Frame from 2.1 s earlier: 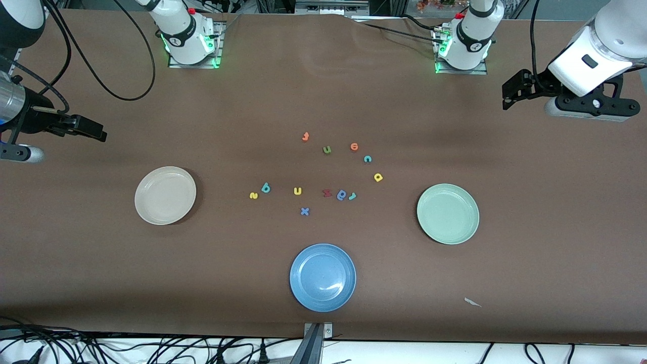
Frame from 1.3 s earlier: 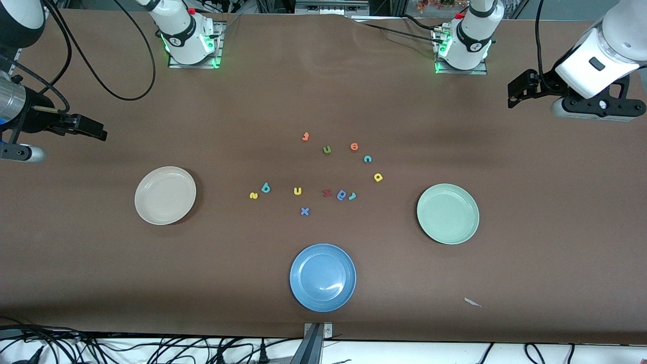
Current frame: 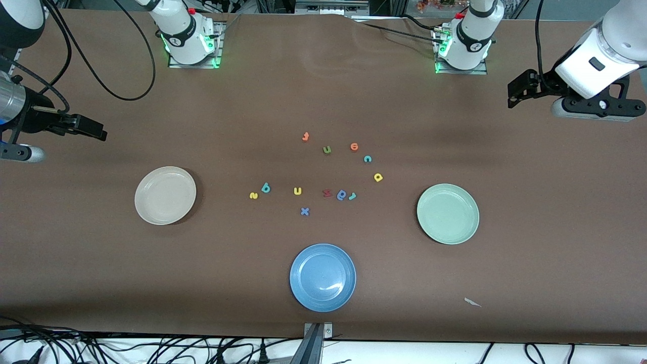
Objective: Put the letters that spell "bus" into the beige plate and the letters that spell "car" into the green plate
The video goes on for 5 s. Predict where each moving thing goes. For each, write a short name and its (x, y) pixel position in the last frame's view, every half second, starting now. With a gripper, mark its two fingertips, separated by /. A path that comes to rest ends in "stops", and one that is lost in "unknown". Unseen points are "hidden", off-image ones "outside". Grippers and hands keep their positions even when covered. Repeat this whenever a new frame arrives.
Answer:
robot's left gripper: (510, 104)/(552, 107) (510, 104)/(552, 107) (511, 104)/(553, 107) (509, 106)/(551, 110) (509, 106)/(550, 109) (507, 104)/(548, 107) (505, 103)/(546, 107) (509, 104)/(551, 107) (509, 104)/(550, 107) (509, 104)/(550, 107) (479, 115)/(517, 121)
robot's right gripper: (67, 132)/(104, 137) (67, 132)/(104, 137) (67, 132)/(104, 137) (67, 132)/(104, 137) (67, 132)/(104, 137) (67, 132)/(104, 137) (67, 132)/(104, 137) (67, 132)/(104, 137) (67, 132)/(104, 137) (67, 132)/(104, 137) (82, 141)/(117, 145)

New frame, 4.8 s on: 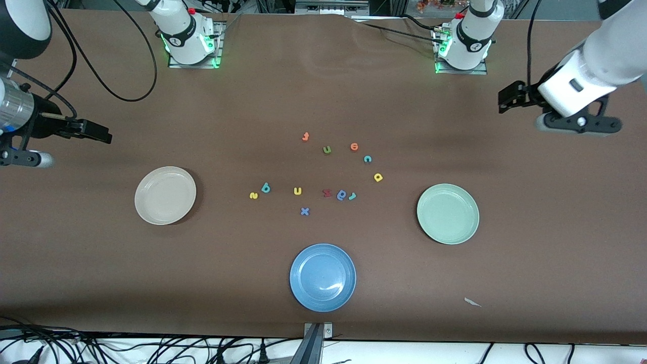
robot's left gripper: (502, 109)/(542, 112) (432, 134)/(466, 144) (376, 164)/(401, 175) (373, 171)/(390, 183) (374, 171)/(388, 183) (371, 171)/(384, 182) (369, 172)/(379, 182) (374, 177)/(379, 182) (388, 177)/(393, 183) (420, 190)/(426, 196) (439, 203)/(445, 210)
robot's right gripper: (73, 135)/(109, 139) (110, 155)/(144, 160) (179, 182)/(208, 192) (231, 204)/(253, 220) (241, 198)/(259, 215) (241, 189)/(258, 206) (243, 190)/(259, 204) (248, 191)/(259, 201) (251, 194)/(257, 199) (223, 195)/(230, 199) (168, 185)/(175, 188)

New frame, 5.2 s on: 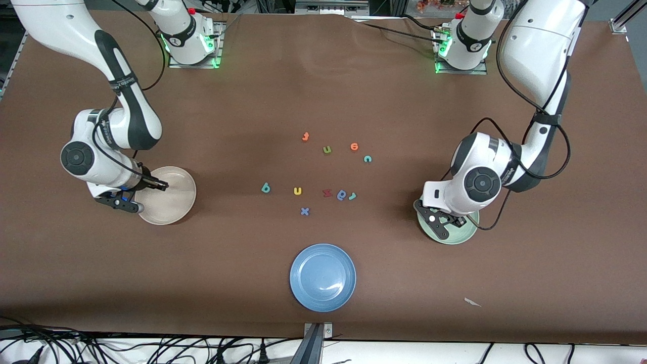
teal letter b: (266, 187) (266, 187) (266, 187) (266, 187) hidden hidden hidden hidden hidden (175, 179) hidden
robot's left gripper: (436, 208)/(441, 214) (434, 211)/(439, 218) (433, 211)/(439, 218) (428, 207)/(442, 224) (392, 185)/(414, 203) (371, 169)/(397, 177) (362, 161)/(381, 165) (358, 154)/(374, 157) (361, 156)/(373, 159) (363, 157)/(370, 158) (372, 158)/(379, 159)
robot's right gripper: (155, 184)/(164, 187) (170, 181)/(193, 191) (223, 185)/(245, 199) (245, 182)/(265, 196) (249, 182)/(270, 195) (256, 185)/(270, 194) (261, 188)/(267, 192) (234, 193)/(241, 196) (175, 189)/(182, 191) (158, 185)/(176, 188) (199, 182)/(225, 188)

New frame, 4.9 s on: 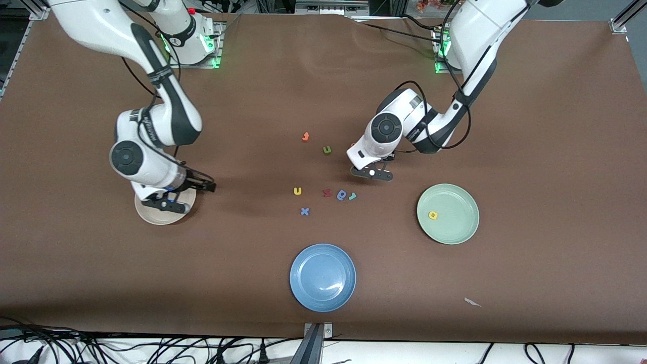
yellow letter u: (297, 191) (297, 191) (297, 191) (297, 191) (297, 191) (293, 195) (227, 194) (169, 188) stops
robot's left gripper: (367, 156)/(374, 158) (403, 177)/(411, 180) (446, 204)/(454, 208) (444, 215)/(464, 225) (389, 195)/(414, 210) (351, 178)/(367, 194) (350, 186)/(362, 205) (349, 187)/(358, 204) (349, 189)/(357, 204) (352, 197)/(354, 201) (363, 203)/(365, 207)
robot's right gripper: (187, 183)/(212, 188) (243, 185)/(270, 187) (276, 186)/(301, 190) (285, 186)/(309, 189) (290, 189)/(304, 191) (291, 190)/(298, 192) (225, 192)/(233, 193) (163, 184)/(170, 185) (155, 186)/(174, 187) (152, 178)/(180, 182) (125, 162)/(156, 168)

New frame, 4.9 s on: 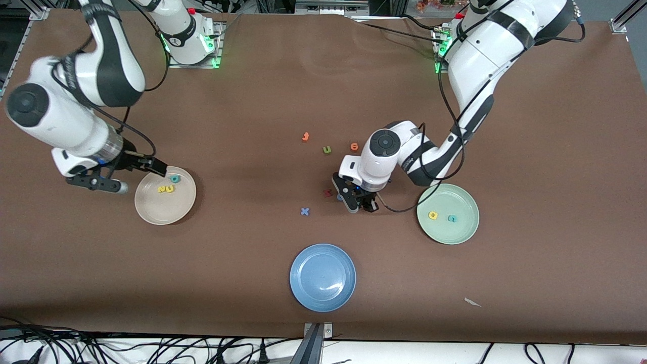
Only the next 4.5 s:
robot's left gripper: (358, 201)/(360, 205) (389, 199)/(392, 203) (435, 207)/(439, 211) (441, 200)/(452, 212) (451, 201)/(477, 220) (457, 193)/(490, 209) (453, 178)/(490, 193) (496, 153)/(537, 160) (527, 144)/(570, 147) (525, 137)/(568, 141)
robot's right gripper: (133, 168)/(163, 174) (98, 150)/(132, 157) (82, 139)/(117, 146) (80, 137)/(115, 143) (69, 136)/(104, 143) (72, 136)/(107, 142) stops

